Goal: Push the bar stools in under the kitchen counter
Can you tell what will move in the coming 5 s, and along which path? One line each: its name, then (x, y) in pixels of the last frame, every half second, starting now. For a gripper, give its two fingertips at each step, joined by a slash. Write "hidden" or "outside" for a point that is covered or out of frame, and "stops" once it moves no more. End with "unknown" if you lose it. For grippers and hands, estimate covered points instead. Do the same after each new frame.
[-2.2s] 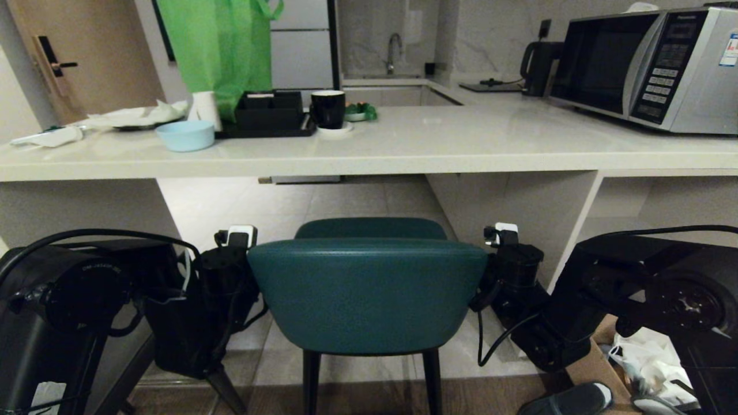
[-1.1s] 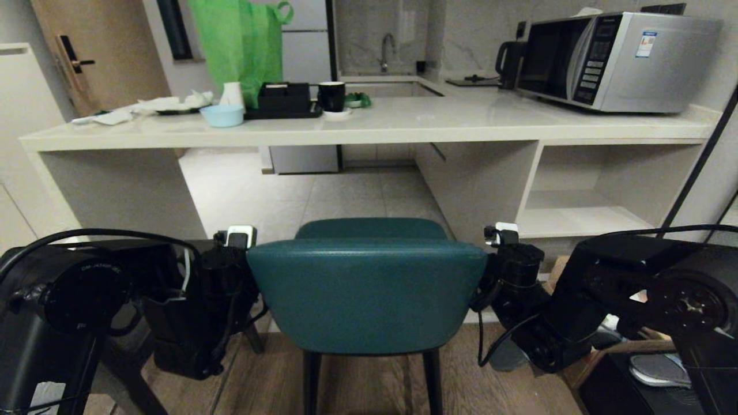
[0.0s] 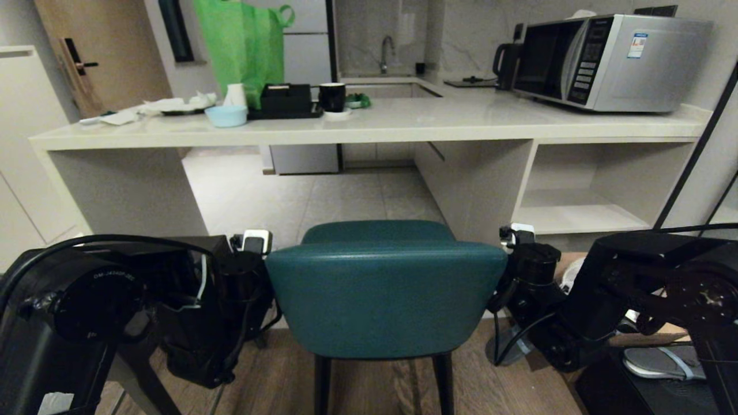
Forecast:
robot's left gripper: (298, 256)/(300, 256) (299, 249)/(300, 250) (285, 193)/(287, 192) (278, 175)/(280, 175) (241, 100)/(243, 100) outside outside outside outside outside outside
robot's right gripper: (469, 243)/(469, 243) (476, 236)/(477, 236) (488, 185)/(489, 185) (494, 172)/(495, 172) (543, 98)/(544, 98) outside outside outside outside outside outside

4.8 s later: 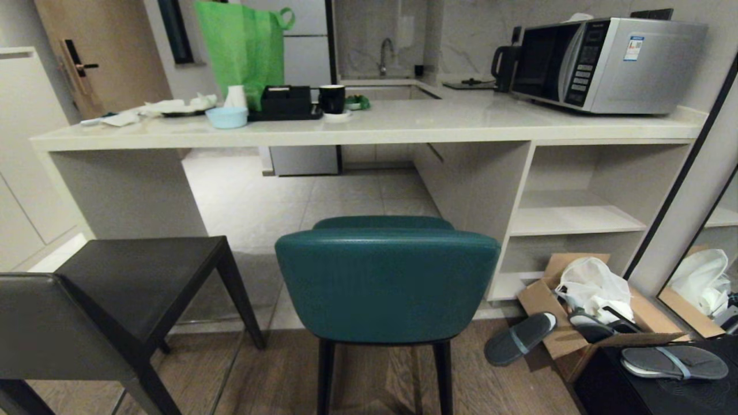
teal bar stool: (386, 300) (386, 300) (386, 300) (415, 301) (462, 301) (505, 301) (545, 300) (582, 299) (613, 299) (625, 299) (627, 299)
dark gray bar stool: (118, 320) (118, 320) (118, 320) (128, 322) (151, 325) (185, 327) (221, 329) (263, 330) (317, 330) (339, 330) (345, 330)
robot's left gripper: outside outside outside outside outside outside outside outside outside outside (3, 411)/(6, 411)

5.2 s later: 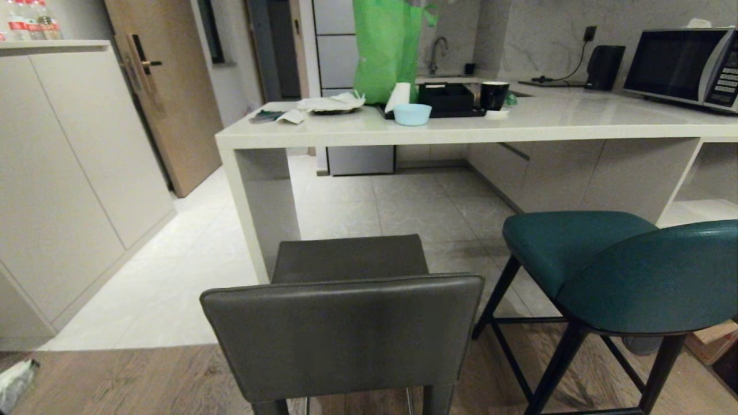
dark gray bar stool: (345, 330) (345, 330) (345, 330) (345, 327) (345, 324) (345, 319) (347, 318) (350, 310) (351, 309) (355, 303) (357, 300)
robot's left gripper: (38, 354)/(41, 354) (155, 296)/(157, 296) (195, 303)/(197, 303) (217, 304)/(218, 304) (233, 308)/(235, 308) (241, 306)/(242, 306) (246, 279)/(247, 280) (245, 277)/(246, 277) (233, 273)/(235, 273) (262, 251)/(264, 251) (270, 244)/(272, 245)
robot's right gripper: outside (634, 249)/(636, 249) (521, 282)/(522, 282) (488, 280)/(489, 280) (455, 272)/(456, 271) (452, 252)/(453, 252) (462, 258)/(463, 257) (463, 261)/(464, 260) (463, 260)/(464, 260) (458, 254)/(460, 254) (455, 256)/(456, 256)

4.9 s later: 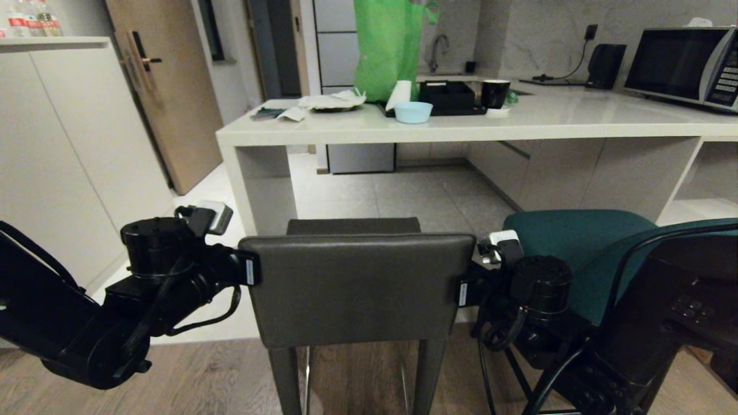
teal bar stool: (627, 299) (627, 299) (627, 299) (627, 299) (627, 299) (627, 299) (627, 299) (627, 299) (630, 308) (640, 334) (657, 357)
robot's left gripper: (270, 241)/(272, 241) (253, 265)/(254, 265) (259, 268)/(261, 268) (256, 262)/(258, 262) (258, 259)/(260, 259) (269, 245)/(271, 246) stops
robot's right gripper: (456, 257)/(457, 257) (453, 250)/(454, 250) (450, 235)/(451, 235) (456, 250)/(457, 250) (449, 247)/(449, 246) (447, 257)/(448, 256) stops

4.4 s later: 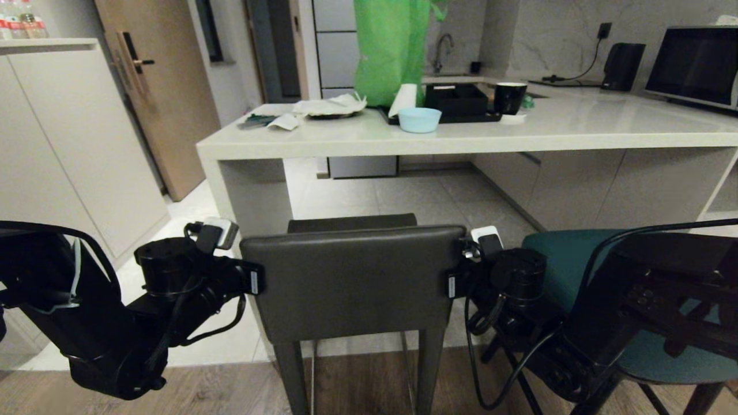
teal bar stool: (637, 330) (654, 353) (670, 373) (678, 380) stops
robot's left gripper: (271, 249)/(273, 249) (272, 248)/(273, 248) (271, 248)/(273, 248) (260, 243)/(261, 243) (227, 243)/(228, 243) (200, 262)/(202, 263) (100, 249)/(103, 249) outside outside outside outside
robot's right gripper: (445, 251)/(446, 250) (445, 251)/(445, 251) (444, 253)/(444, 253) (445, 252)/(446, 252) (477, 243)/(478, 243) (514, 235)/(515, 235) (697, 189)/(699, 189) outside outside outside outside

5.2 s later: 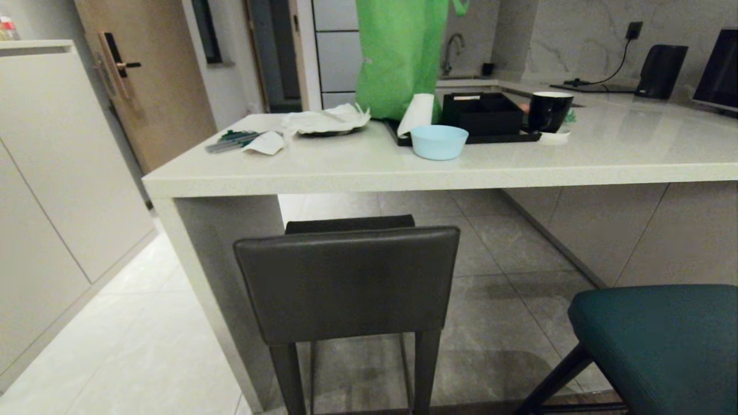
teal bar stool: (676, 378) (653, 352) (639, 335) (634, 333) (616, 334) (591, 337) (559, 340) (515, 341) (460, 342) (418, 344) (414, 344)
dark gray bar stool: (348, 294) (350, 276) (352, 258) (346, 255) (314, 256) (278, 257) (242, 257) (210, 256) (179, 255) (159, 253) (158, 253)

